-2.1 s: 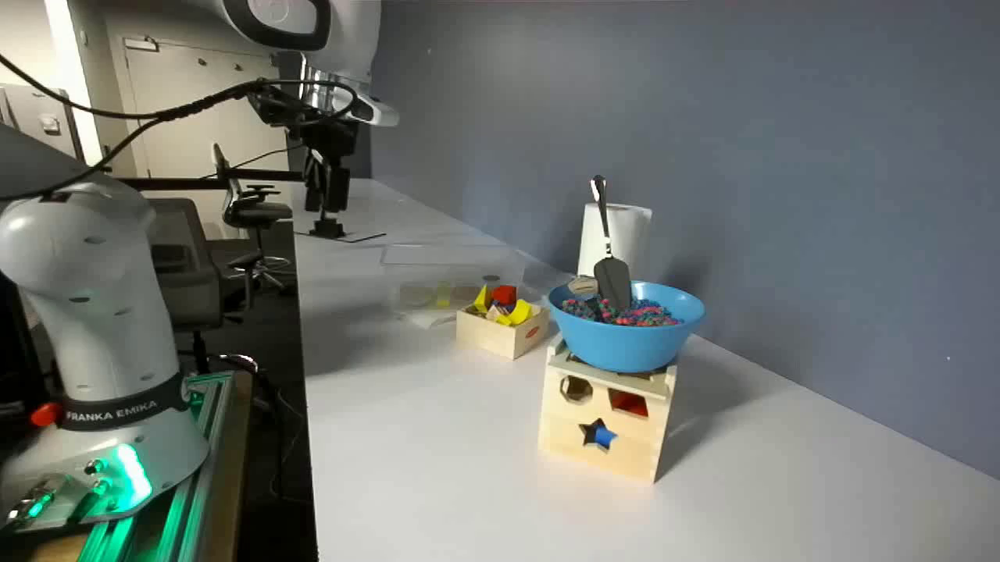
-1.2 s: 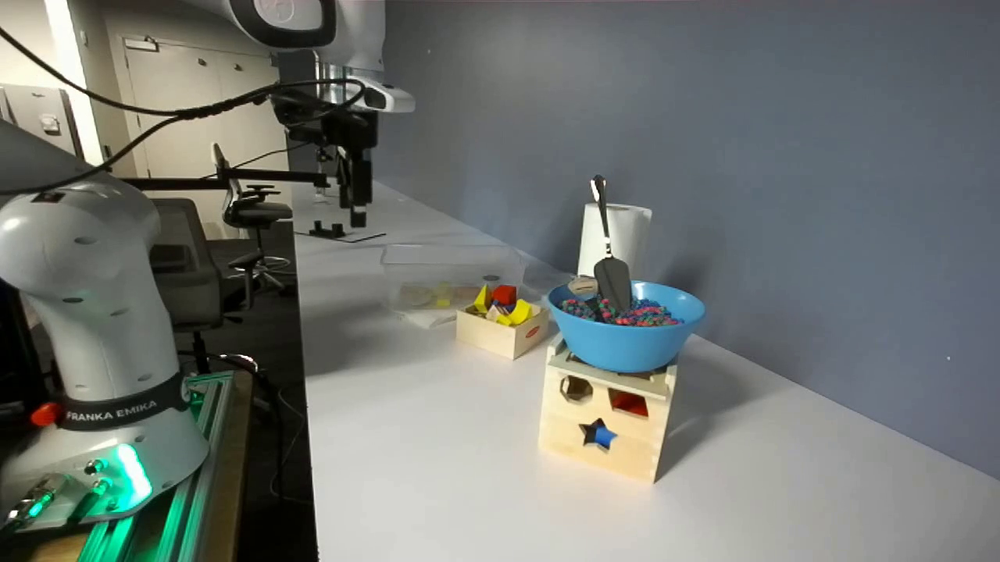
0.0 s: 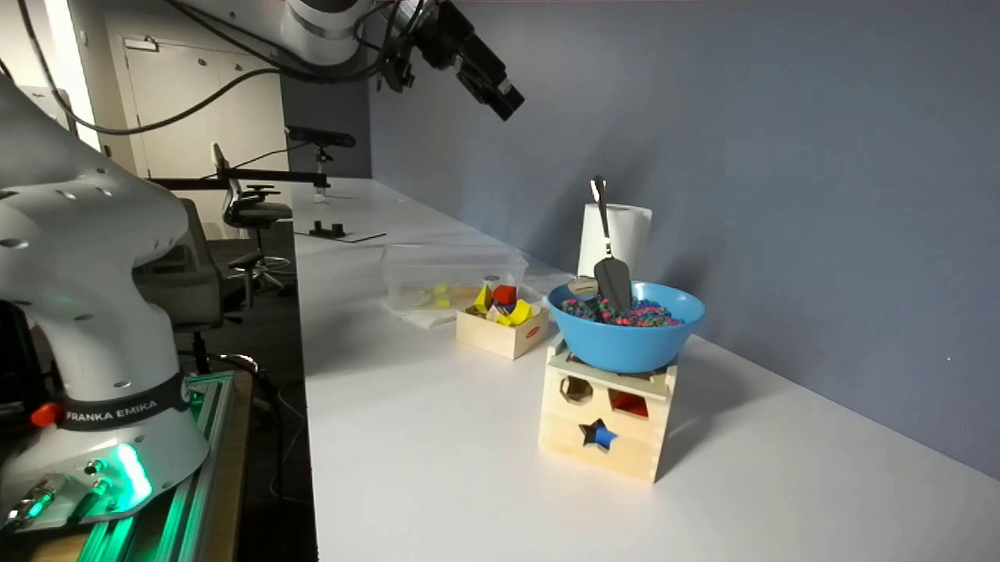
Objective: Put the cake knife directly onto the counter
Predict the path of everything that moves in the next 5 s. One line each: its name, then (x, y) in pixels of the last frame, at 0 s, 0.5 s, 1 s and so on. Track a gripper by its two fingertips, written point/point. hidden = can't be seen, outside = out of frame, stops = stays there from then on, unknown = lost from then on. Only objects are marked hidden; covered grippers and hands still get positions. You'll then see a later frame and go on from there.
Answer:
gripper: (519, 105)/(510, 116) (542, 101)/(540, 124) (544, 121)/(542, 141) (542, 135)/(539, 153) (555, 138)/(551, 159) (570, 146)/(565, 167) (576, 155)/(573, 175) (576, 154)/(572, 175) (582, 147)/(580, 170) (593, 151)/(592, 175) (611, 164)/(611, 182)

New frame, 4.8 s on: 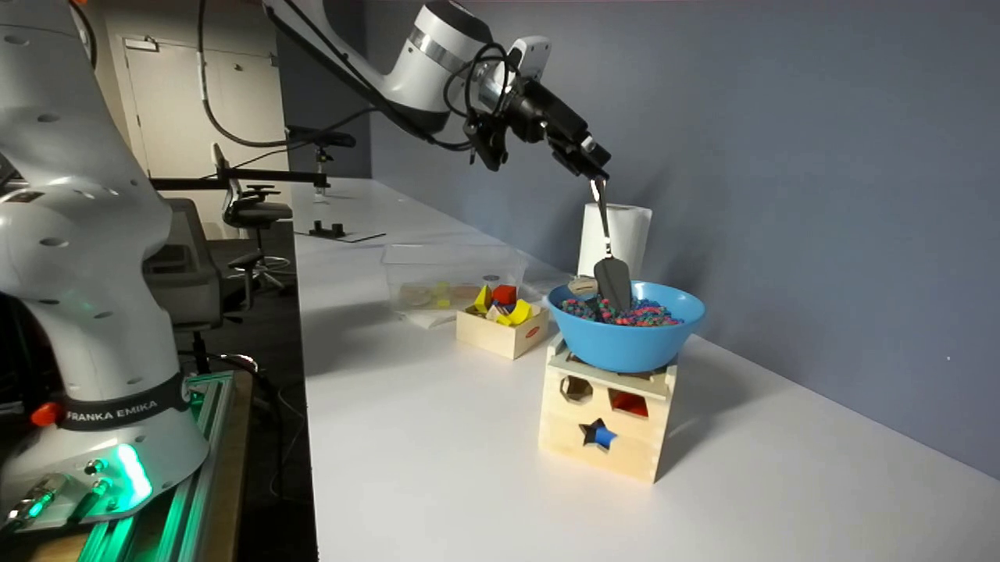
metal cake knife: (609, 259) (609, 259) (610, 259) (612, 257) (615, 255) (610, 244) (581, 218) (523, 175) (459, 198) (486, 276) (479, 324)
gripper: (605, 160)/(605, 179) (614, 169)/(614, 186) (606, 173)/(608, 189) (603, 178)/(603, 187) (603, 179)/(603, 180) (606, 170)/(606, 171) (585, 152)/(584, 153) (526, 113)/(526, 115) (477, 142)/(477, 143) (501, 214)/(501, 215) (510, 257)/(510, 258)

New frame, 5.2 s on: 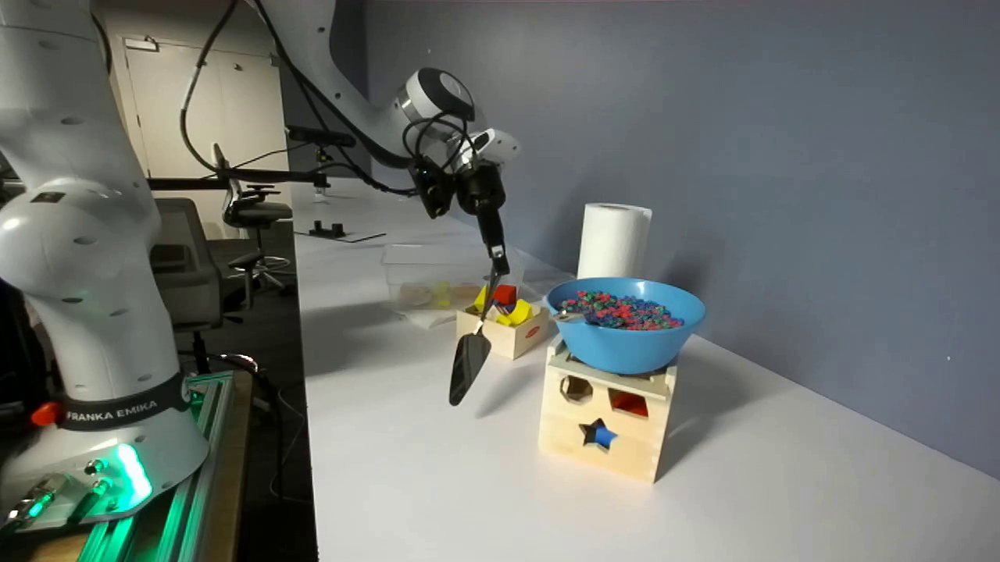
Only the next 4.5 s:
metal cake knife: (475, 342) (470, 351) (469, 362) (473, 370) (471, 377) (465, 389) (455, 407) (448, 426) stops
gripper: (506, 270)/(506, 271) (505, 273)/(505, 274) (503, 293)/(503, 294) (509, 298)/(509, 299) (501, 315)/(507, 324) (492, 315)/(503, 331) (486, 332)/(498, 348) (483, 348)/(494, 362) (460, 299)/(467, 318) (418, 223)/(414, 243)

